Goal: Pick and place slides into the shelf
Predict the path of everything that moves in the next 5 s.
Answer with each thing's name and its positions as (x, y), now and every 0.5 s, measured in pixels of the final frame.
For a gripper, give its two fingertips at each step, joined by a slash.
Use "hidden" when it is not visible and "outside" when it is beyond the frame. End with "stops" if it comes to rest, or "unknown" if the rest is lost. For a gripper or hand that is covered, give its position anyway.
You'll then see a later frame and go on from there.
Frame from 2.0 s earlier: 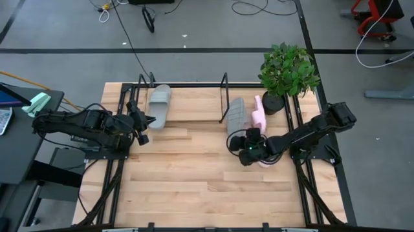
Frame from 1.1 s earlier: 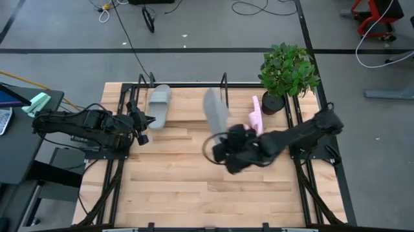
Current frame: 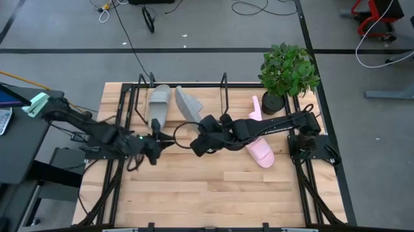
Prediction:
gray slide sandal: (190, 110) (188, 114) (186, 102) (180, 97) (173, 97) (178, 98) (180, 95) (182, 91) (187, 92) (190, 91) (195, 96)
robot's left gripper: (176, 138)/(176, 142) (172, 126)/(173, 129) (172, 131)/(172, 136) (166, 127)/(167, 129) (165, 124)/(166, 126) (164, 106)/(166, 111) (151, 78)/(153, 80) (176, 88)/(178, 89) (184, 91)/(187, 92) (182, 87)/(188, 89) (190, 91)/(199, 96)
robot's right gripper: (200, 131)/(202, 129) (200, 136)/(202, 134) (199, 125)/(201, 123) (187, 111)/(190, 109) (185, 117)/(187, 115) (190, 121)/(191, 119) (192, 117)/(194, 115) (194, 113)/(196, 111) (199, 114)/(201, 112) (200, 115)/(201, 112) (201, 119)/(203, 116)

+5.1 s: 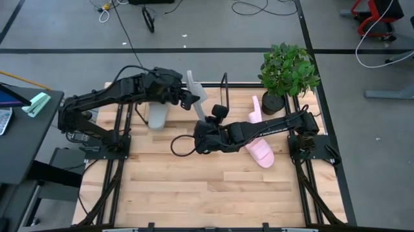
gray slide sandal: (197, 97) (190, 102) (184, 107) (181, 109) (183, 107) (185, 106) (187, 104) (188, 104) (180, 106) (196, 109) (198, 103)
robot's left gripper: (191, 93)/(200, 98) (190, 93)/(198, 100) (188, 91)/(193, 96) (175, 83)/(179, 88) (170, 95)/(177, 101) (176, 95)/(184, 99) (184, 97)/(186, 98) (182, 95)/(183, 96) (175, 96)/(175, 96) (187, 97)/(186, 97) (188, 89)/(188, 89)
robot's right gripper: (202, 119)/(203, 117) (203, 117)/(204, 115) (202, 117)/(203, 114) (201, 120)/(201, 118) (202, 119)/(202, 117) (202, 117)/(203, 115) (203, 115)/(204, 113) (205, 117)/(207, 112) (210, 128)/(213, 119) (223, 142)/(225, 136) (219, 145)/(221, 137)

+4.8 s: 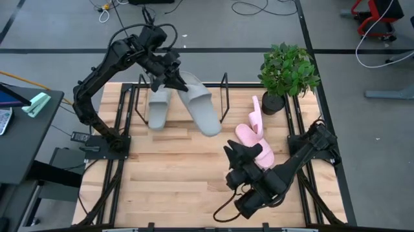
gray slide sandal: (198, 104) (198, 102) (196, 103) (193, 102) (190, 95) (187, 88) (184, 85) (182, 86) (181, 90) (182, 96) (181, 98)
robot's left gripper: (188, 90)/(187, 91) (187, 88)/(187, 89) (185, 91)/(185, 92) (185, 89)/(184, 90) (180, 66)/(178, 71) (150, 54)/(150, 62) (127, 63)/(128, 70) (128, 69)/(128, 75) stops
robot's right gripper: (225, 146)/(228, 140) (214, 142)/(217, 133) (211, 129)/(214, 119) (210, 119)/(211, 116) (210, 115)/(211, 113) (200, 100)/(201, 98) (187, 98)/(187, 96) (188, 96)/(189, 94) (188, 102)/(189, 100) (189, 105)/(190, 103) (187, 113)/(188, 111)

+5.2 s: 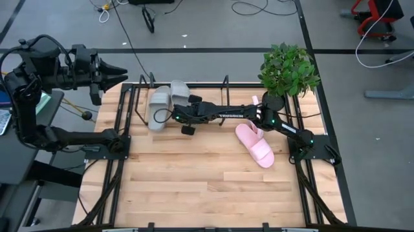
gray slide sandal: (180, 99) (182, 99) (184, 99) (185, 100) (186, 103) (183, 105) (180, 107) stops
robot's right gripper: (188, 117)/(188, 114) (192, 112)/(192, 110) (192, 108)/(193, 106) (195, 102)/(195, 100) (196, 107)/(195, 105) (192, 115)/(192, 113) (189, 124)/(188, 117) (188, 129)/(187, 120) (187, 124)/(186, 115) (185, 126)/(185, 117) (182, 142)/(181, 135)

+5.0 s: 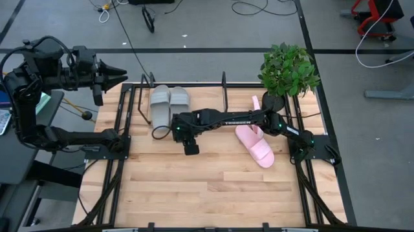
robot's left gripper: (128, 73)/(129, 78) (128, 73)/(129, 77) (128, 73)/(129, 77) (128, 73)/(129, 77) (129, 75)/(130, 80) (155, 87)/(156, 91) (175, 102)/(175, 105) (181, 115)/(181, 119) (183, 115)/(183, 118) stops
robot's right gripper: (182, 142)/(181, 135) (180, 140)/(179, 137) (178, 135)/(178, 135) (179, 133)/(179, 133) (186, 136)/(186, 136) (213, 136)/(213, 135) (243, 140)/(243, 140) (266, 155)/(266, 153) (269, 156)/(270, 151) (271, 155)/(270, 150) (267, 158)/(266, 151)

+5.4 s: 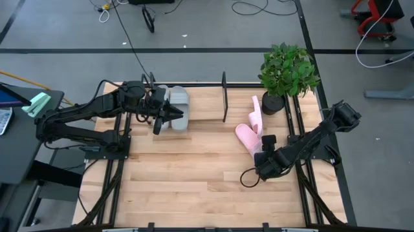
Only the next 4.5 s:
pink slide sandal: (255, 146) (254, 145) (252, 145) (251, 144) (250, 144) (250, 143) (245, 154) (238, 169) (218, 127) (208, 103)
robot's right gripper: (264, 155)/(263, 148) (258, 155)/(258, 155) (253, 160)/(253, 160) (253, 163)/(252, 156) (256, 160)/(253, 150) (253, 153)/(253, 147) (251, 155)/(251, 155) (241, 165)/(241, 165) (227, 127)/(227, 127) (215, 102)/(215, 102)

